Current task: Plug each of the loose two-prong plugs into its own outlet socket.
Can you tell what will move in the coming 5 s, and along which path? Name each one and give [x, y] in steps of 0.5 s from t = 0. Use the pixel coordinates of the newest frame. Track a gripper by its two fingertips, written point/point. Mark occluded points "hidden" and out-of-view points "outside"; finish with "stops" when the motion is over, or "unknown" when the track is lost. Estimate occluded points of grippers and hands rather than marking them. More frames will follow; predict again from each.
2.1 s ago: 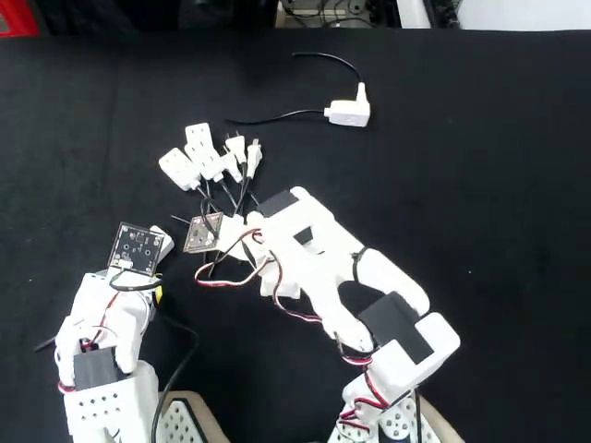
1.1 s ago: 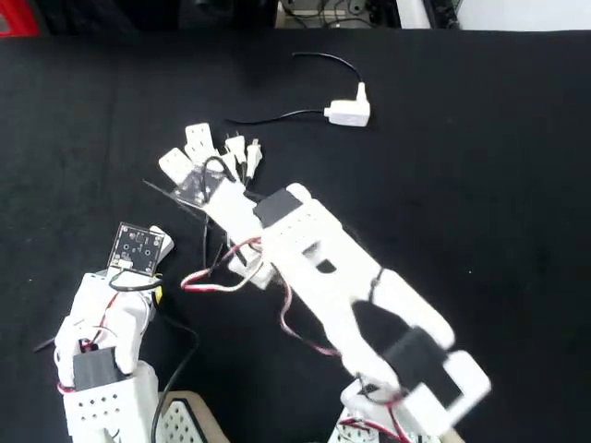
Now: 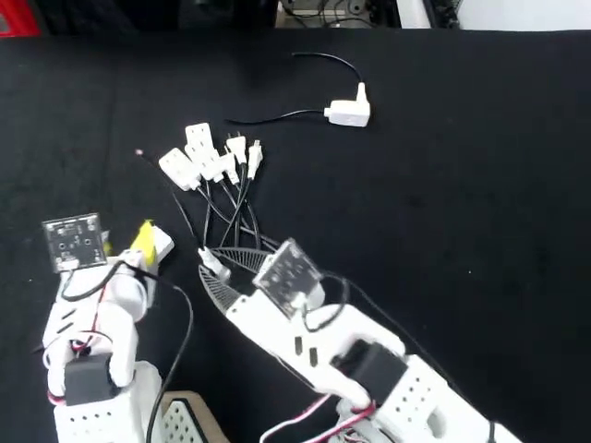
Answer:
white two-prong plug: [213, 264] [215, 272] [217, 270] hidden [208, 274] [180, 244] [157, 232] [151, 227] [149, 221] stops
left gripper: [107, 233]/[149, 221] [163, 216]/[206, 216] [175, 218]/[218, 222] [187, 230]/[231, 240] [142, 241]/[185, 240] [39, 256]/[78, 230] [28, 281]/[57, 253] stops
right gripper: [199, 265]/[211, 249] [203, 273]/[213, 256] [205, 275]/[216, 258] [206, 281]/[217, 265] [196, 272]/[208, 258] [169, 246]/[182, 234] [146, 234]/[159, 224] [138, 229]/[153, 220] [136, 223]/[153, 215] stops

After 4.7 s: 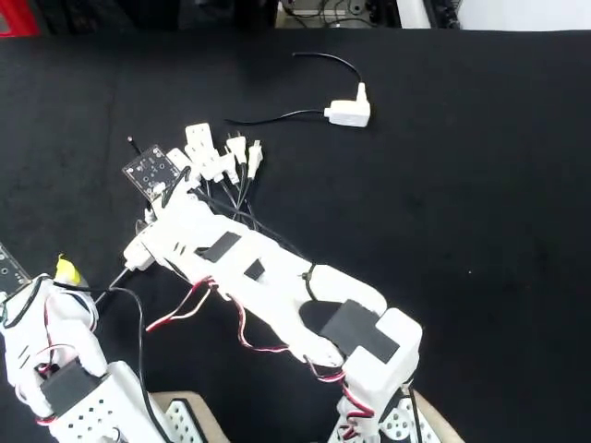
white two-prong plug: [151, 220] [150, 218] [155, 220] [157, 221] [158, 221] [165, 221] [174, 219] [179, 219] stops
white two-prong plug: [255, 159] [255, 159] [255, 159] [255, 159] [255, 159] [259, 162] [265, 166] stops
right gripper: [139, 221]/[155, 214] [138, 221]/[154, 213] [144, 224]/[160, 215] [146, 224]/[163, 216] [147, 226]/[164, 217] [151, 228]/[169, 215] [156, 230]/[175, 213] [181, 235]/[201, 216] [211, 234]/[224, 216] [186, 226]/[192, 202] [178, 228]/[183, 199]

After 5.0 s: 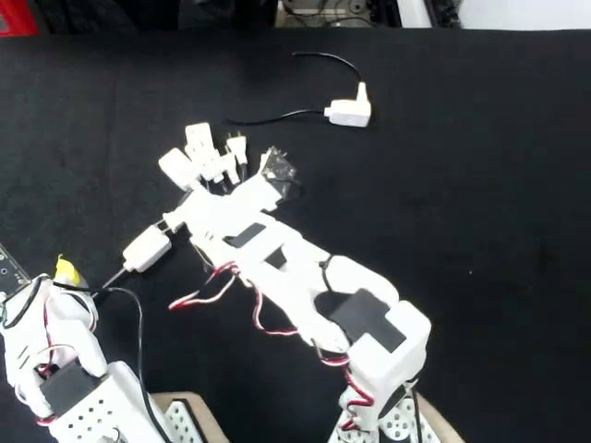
white two-prong plug: [179, 219] [176, 217] [170, 209] [165, 203] [165, 205] [164, 203] [162, 202] [161, 201] [161, 205] [164, 210] [174, 226]
right gripper: [178, 228]/[183, 199] [175, 227]/[176, 202] [170, 218]/[171, 198] [166, 212]/[166, 195] [165, 213]/[166, 196] [165, 212]/[164, 195] [164, 210]/[162, 193] [163, 209]/[161, 193] [164, 212]/[160, 197] [168, 217]/[161, 205] [180, 231]/[168, 227]

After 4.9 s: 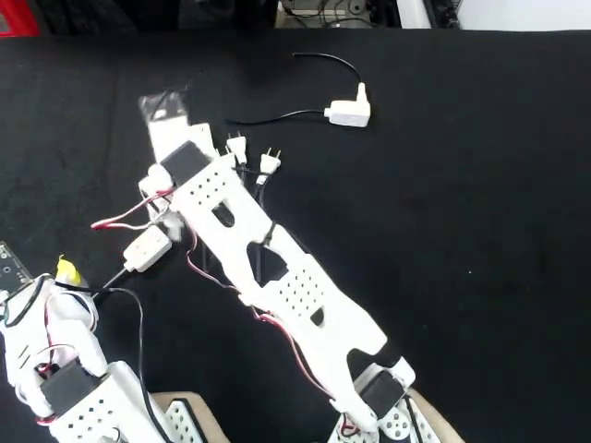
white two-prong plug: [171, 221] [185, 245] [179, 253] hidden hidden hidden [183, 258] [182, 258] [182, 259] hidden hidden
right gripper: [177, 228]/[165, 222] [190, 245]/[177, 247] [185, 251]/[171, 257] [179, 248]/[164, 253] [180, 247]/[166, 252] [185, 251]/[170, 256] [188, 254]/[173, 260] [187, 255]/[173, 260] [188, 256]/[173, 261] [187, 273]/[176, 273] [163, 296]/[163, 284]

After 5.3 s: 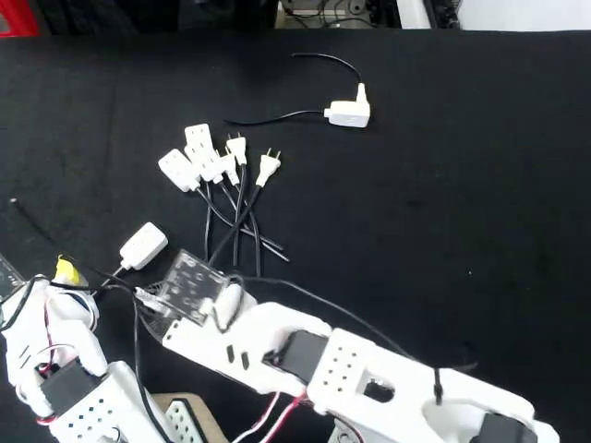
white two-prong plug: [151, 301] [156, 279] [170, 266] [174, 271] [192, 244] [232, 170] [216, 241] [203, 238] [194, 238] [186, 241] [185, 241]
left gripper: [30, 281]/[61, 256] [53, 253]/[87, 229] [100, 216]/[139, 199] [120, 215]/[162, 205] [115, 225]/[158, 216] [87, 241]/[130, 228] [151, 232]/[187, 240] [149, 231]/[189, 230] [140, 232]/[181, 228] [128, 232]/[171, 224] [124, 231]/[168, 221]
right gripper: [139, 309]/[148, 288] [138, 283]/[148, 264] [157, 266]/[166, 246] [165, 270]/[175, 248] [183, 244]/[193, 225] [214, 168]/[227, 157] [193, 235]/[206, 222] [181, 234]/[192, 221] [171, 232]/[182, 221] [163, 232]/[174, 222] [162, 233]/[173, 222]

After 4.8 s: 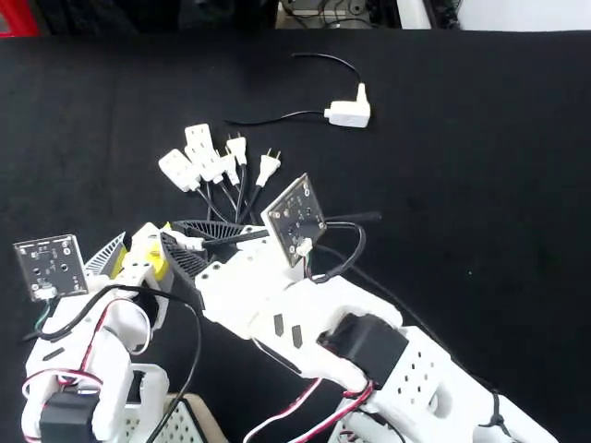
white two-prong plug: [185, 241] [185, 240] [184, 240] hidden hidden hidden [253, 276] [256, 282] [252, 288] [245, 293] [239, 297]
left gripper: [126, 232]/[169, 222] [123, 229]/[166, 219] [120, 228]/[163, 217] [99, 234]/[142, 220] [90, 242]/[129, 228] [101, 253]/[127, 245] [113, 265]/[126, 261] stops
right gripper: [162, 233]/[173, 222] [162, 234]/[174, 221] [162, 235]/[174, 223] [171, 251]/[181, 240] [190, 264]/[197, 252] [223, 273]/[227, 259] [256, 282]/[256, 267] [260, 286]/[254, 271] [258, 290]/[248, 277] [252, 295]/[239, 284] [253, 289]/[237, 279]

